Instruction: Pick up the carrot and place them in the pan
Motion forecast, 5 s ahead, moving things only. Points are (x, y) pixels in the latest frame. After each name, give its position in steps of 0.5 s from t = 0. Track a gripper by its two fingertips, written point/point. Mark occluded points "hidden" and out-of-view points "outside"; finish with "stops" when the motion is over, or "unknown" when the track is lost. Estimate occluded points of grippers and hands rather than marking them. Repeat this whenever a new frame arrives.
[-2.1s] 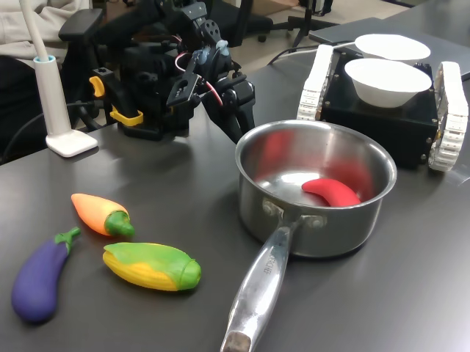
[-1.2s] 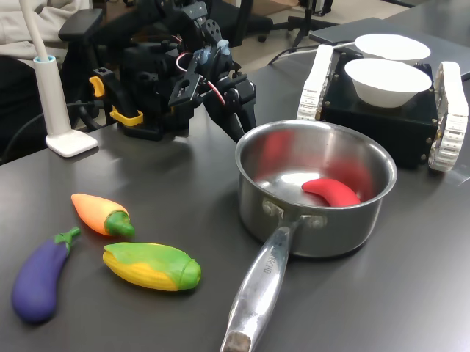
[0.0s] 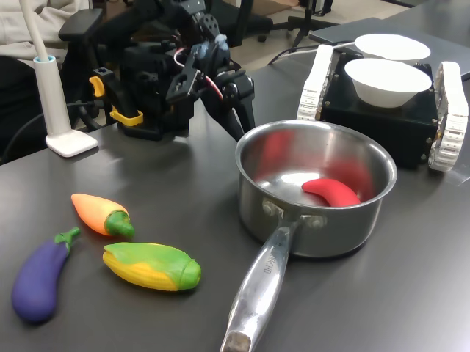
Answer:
black robot gripper: (248, 148)/(252, 147) (243, 118)/(247, 115) (238, 78)/(242, 75) (230, 47)/(237, 42) (208, 52)/(228, 39) (176, 75)/(210, 56) (136, 108)/(186, 87) (95, 142)/(163, 117) (76, 159)/(144, 130) (66, 174)/(134, 145) (69, 195)/(136, 169)

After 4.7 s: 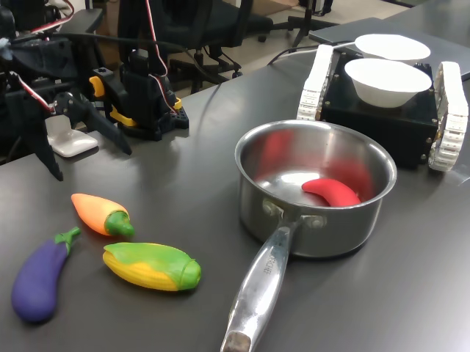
orange toy carrot: (102, 216) (102, 216) (102, 216) (102, 216) (97, 217) (95, 217) (95, 214) (105, 198) (119, 147) (156, 80) (234, 29)
black robot gripper: (62, 180)/(131, 154) (73, 205)/(140, 179) (77, 219)/(141, 196) (74, 225)/(134, 208) (72, 228)/(124, 220) (76, 229)/(118, 226) (82, 223)/(107, 217) (93, 204)/(114, 202) (105, 155)/(123, 158) (142, 89)/(158, 94) (222, 37)/(240, 38)

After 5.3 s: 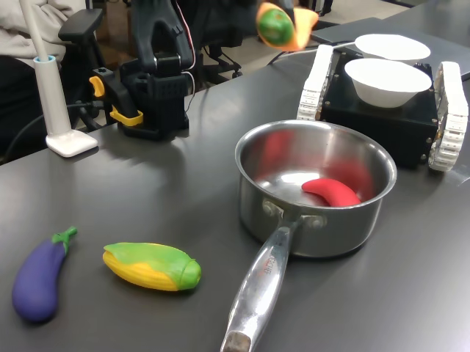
orange toy carrot: (286, 26) (300, 67) (293, 105) (301, 122) (308, 141) (315, 202) stops
black robot gripper: (275, 31)/(295, 28) (287, 77)/(309, 75) (280, 111)/(301, 116) (288, 128)/(308, 133) (287, 142)/(333, 134) (302, 129)/(339, 92) (297, 90)/(325, 54) (295, 82)/(318, 52) (288, 84)/(297, 72) (273, 94)/(276, 91) (256, 132)/(262, 129)

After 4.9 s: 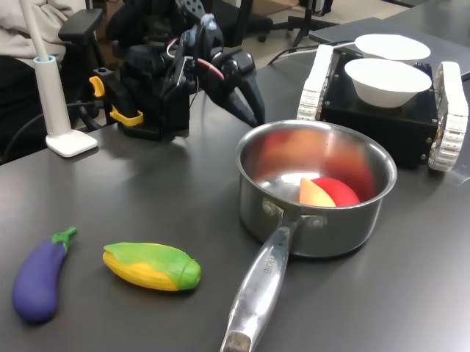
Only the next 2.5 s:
black robot gripper: (258, 128)/(263, 125) (251, 147)/(256, 145) (249, 155)/(254, 153) stops

